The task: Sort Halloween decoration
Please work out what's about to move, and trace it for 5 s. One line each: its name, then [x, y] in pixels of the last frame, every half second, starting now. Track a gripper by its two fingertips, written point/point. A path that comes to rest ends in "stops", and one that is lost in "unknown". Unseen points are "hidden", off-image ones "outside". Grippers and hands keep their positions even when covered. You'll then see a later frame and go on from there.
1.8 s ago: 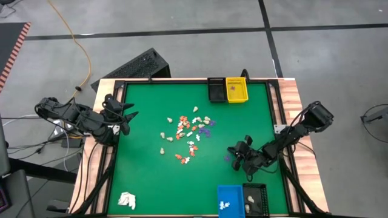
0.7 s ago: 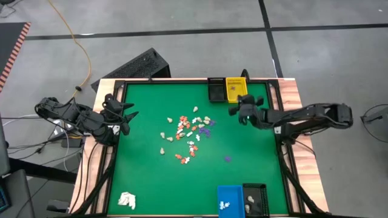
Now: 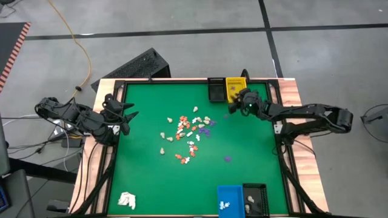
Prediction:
purple toy spider: [226, 116] [226, 116] hidden [222, 110] [222, 110] [221, 110] [222, 107] [226, 102] [234, 95] hidden hidden
robot's right gripper: [230, 97]/[234, 95] [223, 112]/[227, 109] [222, 120]/[225, 117] [222, 118]/[223, 118] [220, 112]/[223, 110] [219, 110]/[224, 107] [220, 111]/[221, 111] [220, 108]/[220, 108] [236, 91]/[237, 91] [235, 90]/[241, 89] [220, 124]/[223, 119]

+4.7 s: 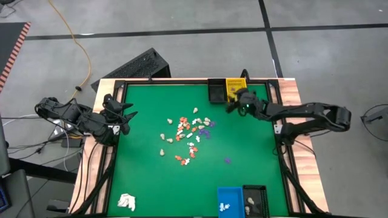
purple toy spider: [228, 160] [228, 160] [228, 160] [228, 160] [228, 159] [222, 151] [235, 113] [235, 91] [238, 88] [238, 92] [237, 95]
robot's right gripper: [226, 97]/[232, 94] [221, 142]/[223, 136] [224, 161]/[226, 155] [226, 160]/[228, 155] [227, 159]/[227, 158] [221, 148]/[221, 148] [233, 108]/[233, 108] [236, 89]/[236, 89] [240, 86]/[240, 86] [237, 85]/[239, 84] [226, 101]/[228, 98]

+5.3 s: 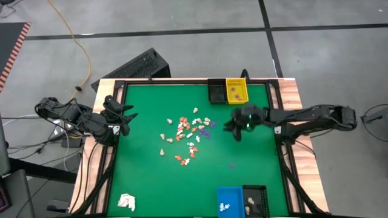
purple toy spider: [232, 165] [232, 165] [232, 165] [232, 165] [232, 158] [234, 129] [239, 97] [237, 89] hidden [237, 97] [237, 97]
robot's right gripper: [223, 130]/[224, 126] [231, 154]/[232, 149] [229, 166]/[230, 161] [230, 165]/[232, 161] [231, 158]/[231, 158] [231, 125]/[231, 125] [239, 92]/[239, 92] [237, 87]/[238, 87] [231, 89]/[235, 87] [218, 112]/[221, 108] [212, 123]/[213, 118]

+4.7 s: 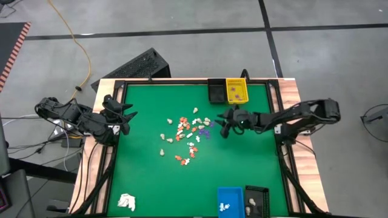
purple toy spider: [213, 124] [213, 123] [212, 122] [215, 115] [225, 96] [236, 89] [235, 90] hidden [232, 98] stops
robot's right gripper: [215, 119]/[217, 115] [211, 124]/[213, 120] [212, 121]/[213, 119] [212, 117]/[212, 116] [228, 93]/[228, 93] [236, 88]/[236, 88] [234, 88]/[237, 87] [215, 111]/[218, 107] [209, 121]/[210, 117] [210, 124]/[212, 120] [211, 122]/[212, 120]

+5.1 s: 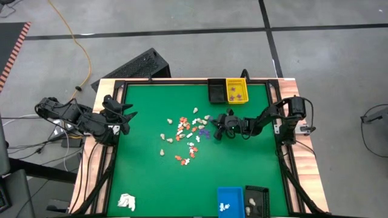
purple toy spider: [210, 119] [211, 117] [220, 107] [229, 97] [234, 91] stops
purple toy spider: [207, 133] [207, 133] [207, 133] [207, 133] [207, 133] [207, 133] [207, 133] [207, 132] [208, 130] [214, 117] [221, 101]
robot's right gripper: [212, 121]/[212, 121] [211, 119]/[211, 119] [223, 98]/[223, 98] [236, 91]/[237, 91] [232, 92]/[236, 90] [214, 113]/[216, 109] [209, 130]/[211, 126] [206, 132]/[208, 128] [208, 129]/[209, 128] [208, 124]/[208, 124] [222, 101]/[222, 101]

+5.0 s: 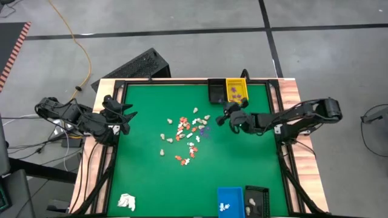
purple toy spider: [221, 101] [233, 90] stops
robot's right gripper: [222, 101]/[222, 101] [237, 88]/[237, 88] [236, 87]/[239, 86] [223, 96]/[227, 93] [208, 129]/[209, 124] [206, 130]/[208, 126] [209, 126]/[210, 123] [209, 125]/[209, 124] [207, 123]/[207, 123] [204, 125]/[207, 121] [206, 127]/[208, 122]

